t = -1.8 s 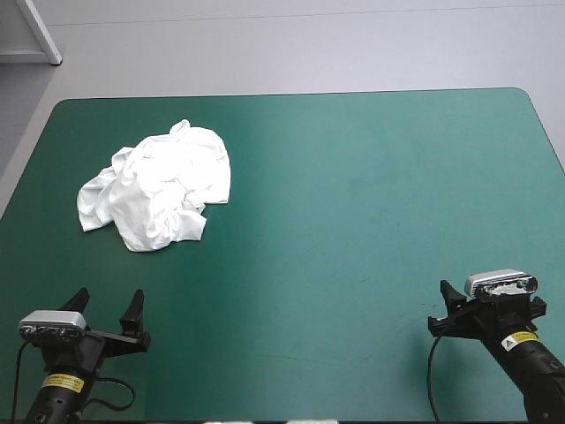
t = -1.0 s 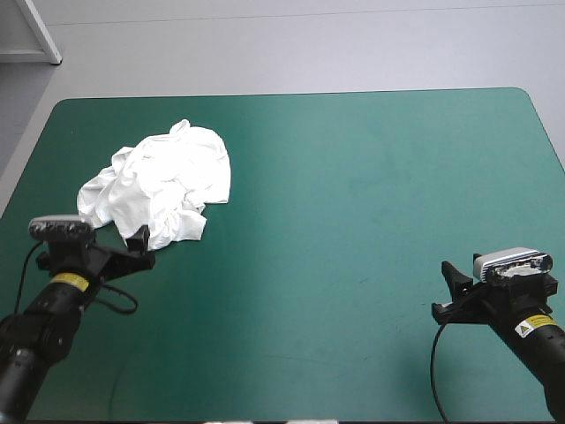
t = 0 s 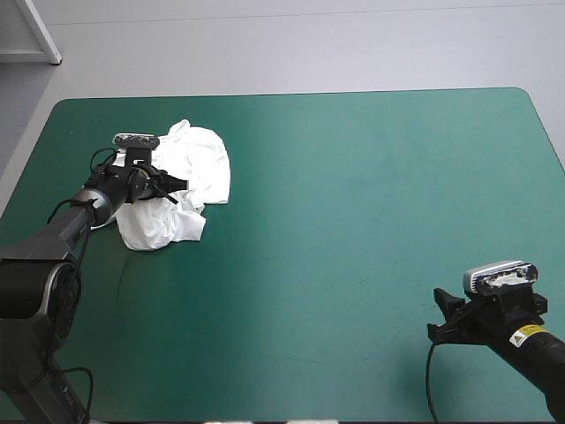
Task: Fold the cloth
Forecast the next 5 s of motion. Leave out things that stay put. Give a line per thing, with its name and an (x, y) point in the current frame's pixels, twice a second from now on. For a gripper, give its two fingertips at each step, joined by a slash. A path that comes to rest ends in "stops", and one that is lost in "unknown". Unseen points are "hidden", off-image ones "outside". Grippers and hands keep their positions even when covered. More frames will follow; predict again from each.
white T-shirt: (162, 186) (211, 192) (267, 221) (305, 244) (306, 249) (306, 250) (306, 250) (306, 250) (306, 249) (306, 249) (299, 243)
left gripper: (144, 181)/(164, 185) (205, 191)/(210, 193) (264, 220)/(268, 223) (299, 234)/(315, 253) (286, 192)/(318, 220) (206, 163)/(242, 177) (207, 182)/(233, 192) (223, 190)/(244, 203) (229, 189)/(238, 196) (230, 189)/(236, 193) (224, 177)/(229, 181)
right gripper: (436, 289)/(476, 278) (440, 273)/(474, 265) (440, 276)/(475, 267) (439, 281)/(474, 271) (433, 275)/(465, 266) (412, 278)/(436, 264) (394, 286)/(417, 270) (371, 300)/(390, 280) (348, 309)/(366, 286) (350, 300)/(360, 287) (356, 275)/(360, 270)

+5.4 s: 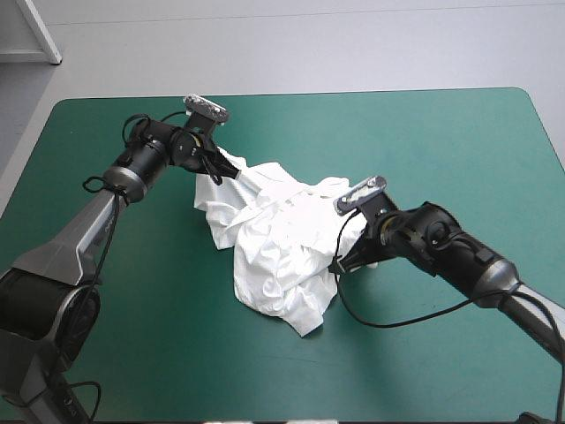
white T-shirt: (287, 234) (278, 174) (347, 191) (417, 210) (450, 230) (418, 247) (411, 250) stops
left gripper: (211, 154)/(216, 157) (131, 54)/(138, 58) outside outside outside (68, 86)/(75, 88) (105, 105)/(128, 106) (107, 103)/(158, 109) (142, 103)/(181, 116) (245, 107)/(274, 123) (291, 127)/(309, 139)
right gripper: (358, 243)/(363, 238) (421, 106)/(427, 101) (441, 75)/(447, 71) (460, 47)/(467, 43) (432, 48)/(440, 45) (343, 90)/(363, 84) (333, 92)/(375, 77) (359, 92)/(390, 69) (402, 203)/(424, 180) (416, 313)/(438, 291) (420, 347)/(445, 326)

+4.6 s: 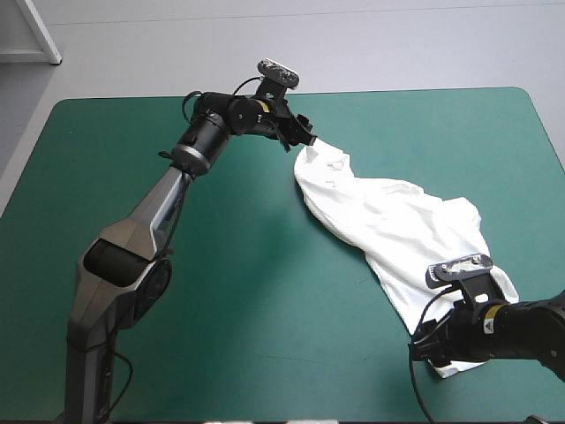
white T-shirt: (411, 250) (412, 250) (412, 250) (407, 246) (389, 235) (386, 234) (376, 222) (354, 193) (332, 164) (296, 147) (251, 162)
left gripper: (282, 108)/(308, 125) (295, 135)/(310, 146) (307, 162)/(312, 166) (288, 150)/(292, 154) (272, 131)/(276, 136) (270, 129)/(275, 133) (260, 113)/(264, 117) (233, 77)/(239, 81) (207, 40)/(213, 45) (192, 19)/(199, 24) outside
right gripper: (417, 341)/(440, 318) (421, 350)/(447, 329) (424, 359)/(453, 340) (425, 359)/(450, 337) (418, 354)/(440, 332) (410, 355)/(430, 335) (418, 325)/(435, 308) (446, 251)/(460, 239) (475, 177)/(484, 171) (491, 135)/(498, 132) outside

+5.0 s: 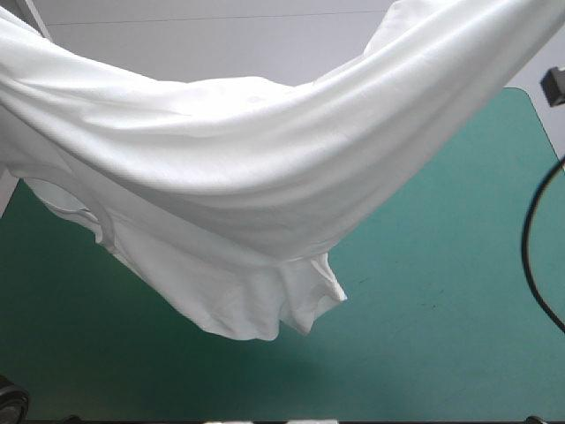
white T-shirt: (252, 161) (240, 189) (240, 203) (241, 209) stops
left gripper: outside (71, 50)/(78, 53) (129, 87)/(135, 89) (150, 101)/(174, 104) (115, 97)/(153, 103) (105, 133)/(137, 144) (115, 126)/(145, 138) (143, 127)/(167, 137) (163, 137)/(172, 143) (167, 140)/(172, 144) (167, 140)/(172, 144)
right gripper: outside (404, 15)/(411, 11) (346, 75)/(352, 72) (338, 103)/(365, 97) (360, 109)/(392, 96) (352, 148)/(376, 129) (298, 243)/(320, 221) (273, 306)/(296, 281) (272, 320)/(295, 295) (271, 319)/(287, 302) (270, 313)/(278, 306)

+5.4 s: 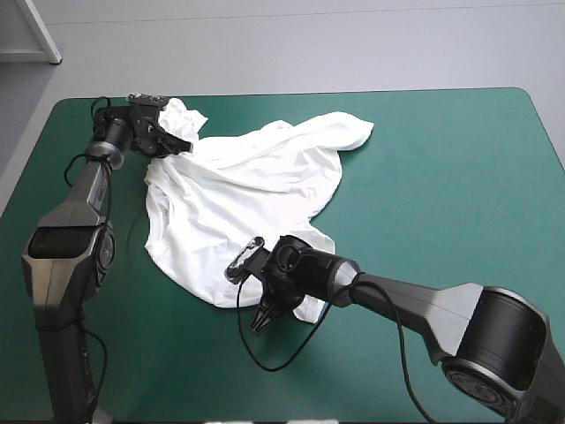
white T-shirt: (242, 209) (233, 138) (227, 84) (236, 113) (246, 142) (252, 169) (246, 182) stops
left gripper: (165, 140)/(169, 143) (96, 63)/(102, 66) (45, 5)/(52, 7) (87, 34)/(94, 37) (130, 63)/(136, 66) (166, 89)/(175, 93) (169, 94)/(194, 104) (145, 80)/(172, 96) (101, 99)/(134, 116) (119, 138)/(146, 153) (139, 159)/(160, 175)
right gripper: (271, 301)/(275, 297) outside outside outside outside (374, 66)/(385, 63) (340, 96)/(376, 87) (348, 90)/(379, 76) (331, 132)/(355, 115) (323, 233)/(344, 212) (297, 276)/(317, 256)

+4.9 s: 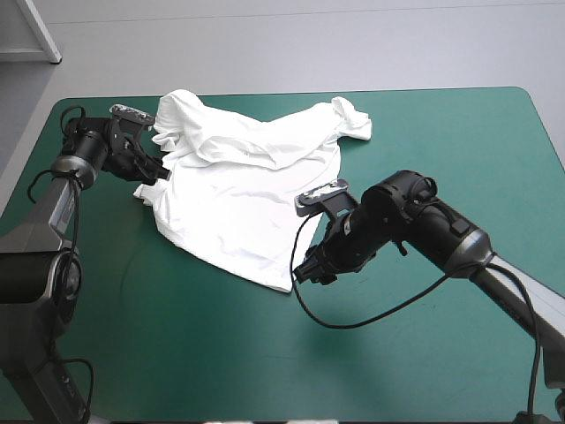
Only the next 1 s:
left gripper: (139, 158)/(161, 174) (143, 165)/(159, 178) (147, 172)/(158, 182)
right gripper: (300, 274)/(320, 254) (283, 285)/(304, 264) (266, 296)/(287, 275)

